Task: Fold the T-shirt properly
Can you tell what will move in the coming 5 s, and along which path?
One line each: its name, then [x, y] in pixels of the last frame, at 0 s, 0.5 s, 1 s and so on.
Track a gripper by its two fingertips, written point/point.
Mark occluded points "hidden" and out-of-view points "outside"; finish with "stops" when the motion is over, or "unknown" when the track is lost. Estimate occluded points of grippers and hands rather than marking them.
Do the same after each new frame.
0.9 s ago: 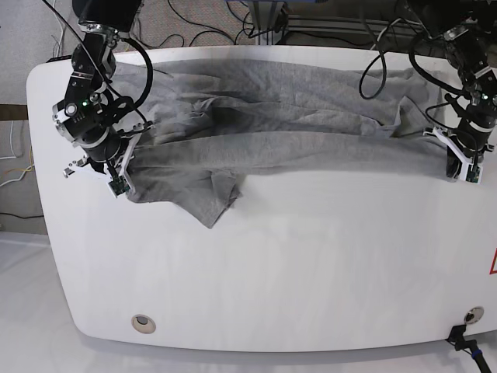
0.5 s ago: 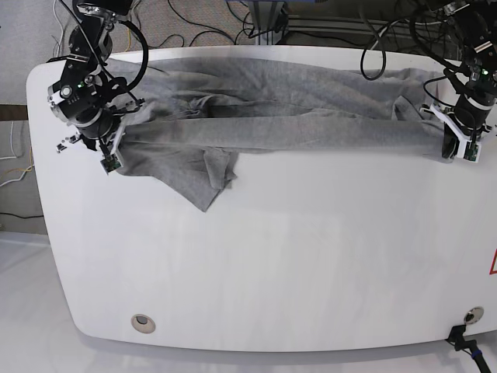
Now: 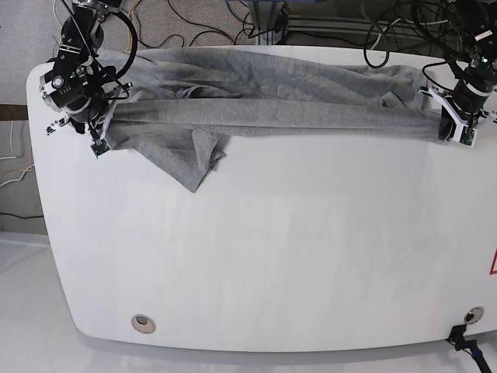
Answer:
grey T-shirt: [257, 98] [254, 92] [256, 92] [261, 93] [261, 93] [261, 95] [263, 105] [266, 129] [266, 139] stops
robot's left gripper: [444, 141]/[443, 141] [443, 131]/[442, 131] [464, 138]/[444, 129] [444, 171]/[422, 163] [407, 140]/[407, 140] [398, 117]/[398, 117] [397, 120]/[397, 120] [406, 152]/[406, 152] [408, 156]/[408, 156] stops
robot's right gripper: [99, 129]/[97, 130] [118, 99]/[117, 100] [125, 91]/[96, 106] [149, 124]/[129, 132] [162, 121]/[162, 121] [167, 91]/[167, 91] [170, 103]/[170, 103] [169, 138]/[168, 138] [165, 144]/[165, 144] [167, 196]/[149, 200] [201, 202]/[182, 206]

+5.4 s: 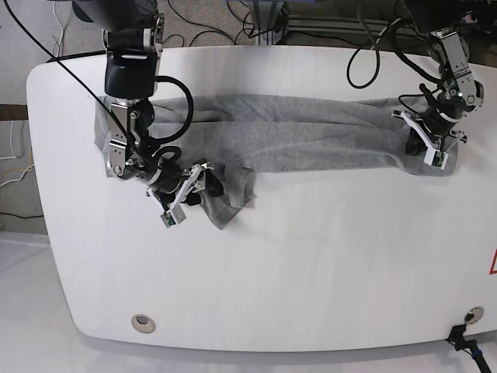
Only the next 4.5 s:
robot's left gripper: [409, 156]/[409, 156] [409, 156]/[409, 156] [409, 155]/[409, 155] [409, 156]/[409, 156] [409, 156]/[409, 156] [409, 156]/[409, 156] [412, 159]/[412, 159] [413, 162]/[413, 162] [405, 171]/[405, 171] [388, 185]/[388, 185]
robot's right gripper: [213, 195]/[195, 200] [222, 190]/[221, 191] [211, 204]/[210, 205] [202, 168]/[201, 168] [208, 135]/[207, 135] [211, 137]/[181, 156] [185, 164]/[181, 166] [177, 145]/[177, 145] [173, 157]/[173, 157] [182, 180]/[182, 180]

